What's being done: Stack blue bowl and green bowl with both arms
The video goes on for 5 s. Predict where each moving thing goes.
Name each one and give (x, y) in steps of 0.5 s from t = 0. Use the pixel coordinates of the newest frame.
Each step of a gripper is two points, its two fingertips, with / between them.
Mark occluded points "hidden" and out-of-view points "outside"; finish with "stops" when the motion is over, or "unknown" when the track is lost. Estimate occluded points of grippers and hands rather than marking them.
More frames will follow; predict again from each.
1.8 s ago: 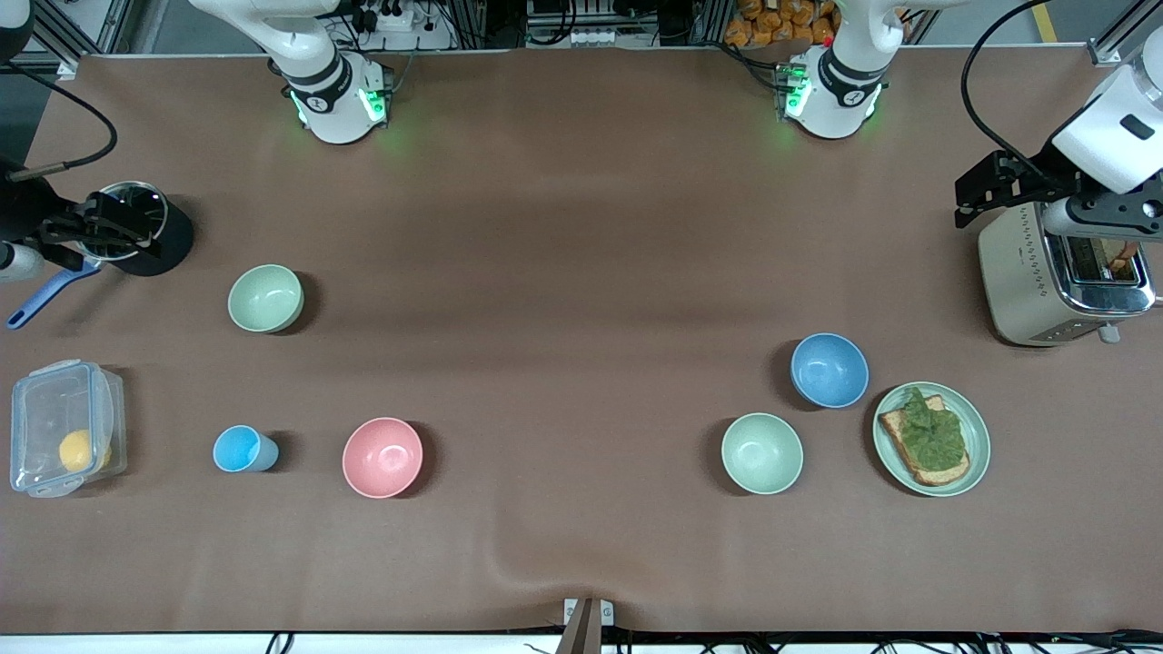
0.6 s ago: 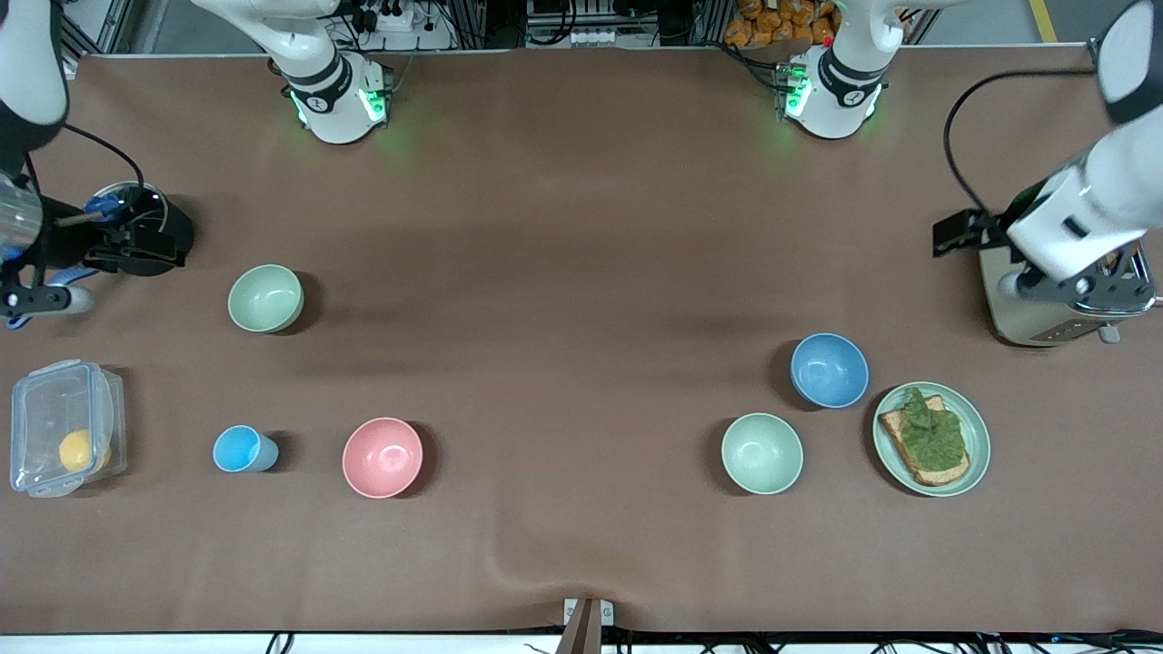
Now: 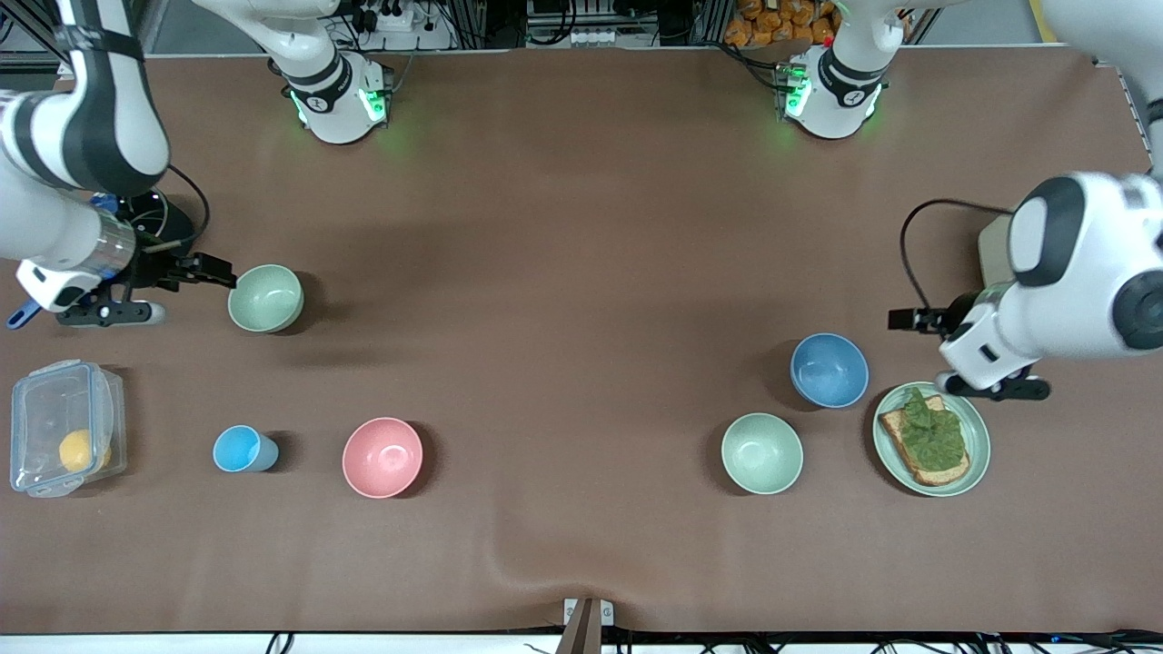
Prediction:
green bowl: (265, 298) (265, 298) (265, 298) (265, 298) (273, 296) (291, 305) (367, 300) (443, 294) (518, 265) (571, 253) (578, 253)
blue bowl: (829, 371) (829, 371) (829, 371) (829, 371) (829, 371) (829, 371) (830, 372) (832, 372) (796, 360) stops
robot's left gripper: (895, 323)/(953, 325) (867, 353)/(920, 356) (854, 349)/(904, 351) (854, 355)/(903, 355) (847, 365)/(895, 366) (840, 371)/(885, 372) (853, 373)/(865, 373) (863, 375)/(866, 375) (824, 360)/(827, 360) stops
robot's right gripper: (178, 286)/(231, 283) (195, 296)/(244, 291) (210, 299)/(257, 293) (215, 304)/(252, 299) (237, 304)/(240, 303) (256, 311)/(258, 311) (316, 307)/(318, 307) (412, 288)/(414, 289) (487, 259)/(488, 259) (540, 245)/(542, 246) (546, 243)/(551, 244)

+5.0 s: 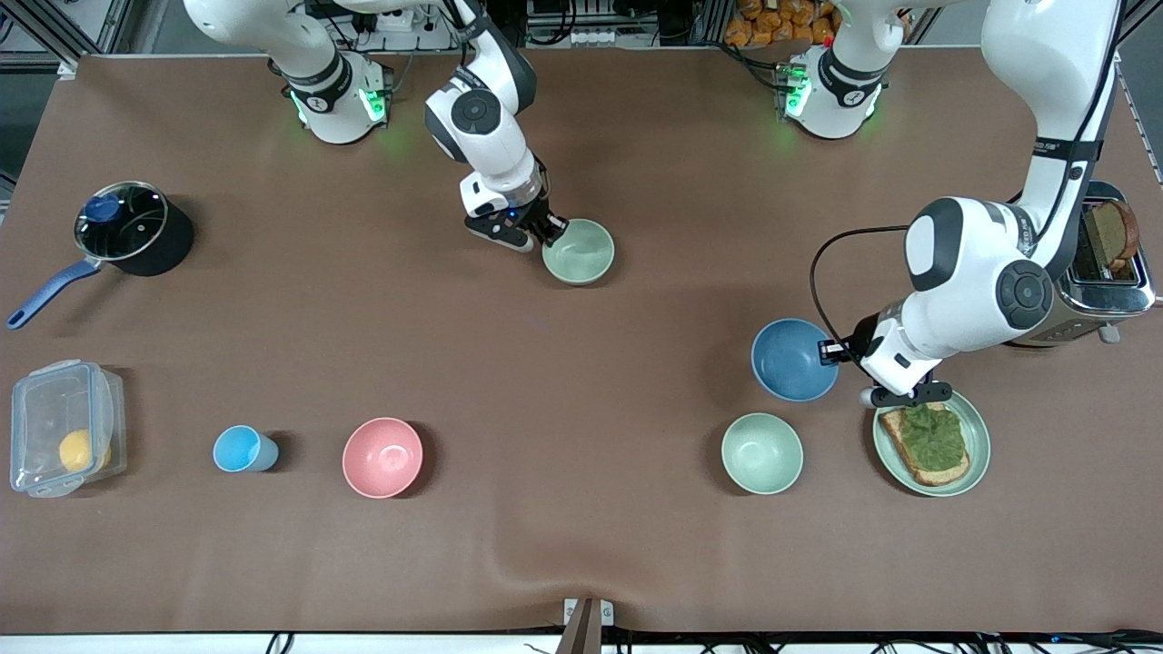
blue bowl: (794, 360) (790, 356) (756, 340) (678, 300) (612, 261) (587, 246) (586, 244) (583, 243) stops
robot's left gripper: (823, 360)/(826, 360) (823, 360)/(826, 359) (790, 344)/(793, 344) (695, 301)/(698, 301) (638, 259)/(640, 258) (615, 245)/(618, 245) (614, 243)/(617, 243) (615, 244)/(618, 244) (611, 242)/(614, 242) (600, 246)/(612, 245) (586, 255)/(628, 249)
robot's right gripper: (546, 243)/(551, 244) (526, 243)/(559, 258) (503, 243)/(532, 277) (505, 251)/(521, 292) (525, 259)/(535, 300) stops

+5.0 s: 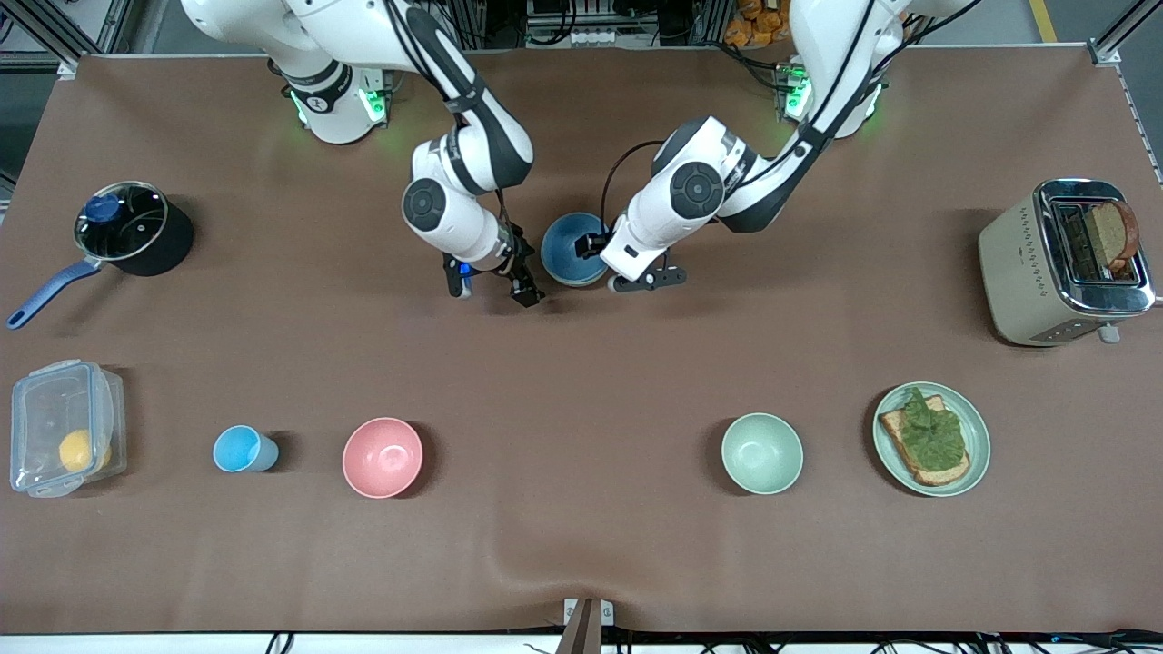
robot's left gripper: (586, 255)/(628, 249) (665, 297)/(716, 284) (789, 324)/(840, 300) (836, 317)/(890, 293) (932, 283)/(994, 266) (950, 235)/(1022, 231) (985, 206)/(1061, 210) (989, 196)/(1066, 203) (994, 185)/(1072, 192) stops
robot's right gripper: (531, 255)/(540, 296) (486, 246)/(501, 289) (420, 240)/(440, 284) (302, 233)/(337, 271) (179, 240)/(223, 269) (152, 251)/(209, 274) (93, 202)/(161, 217) (66, 191)/(135, 205) (52, 184)/(123, 197) stops

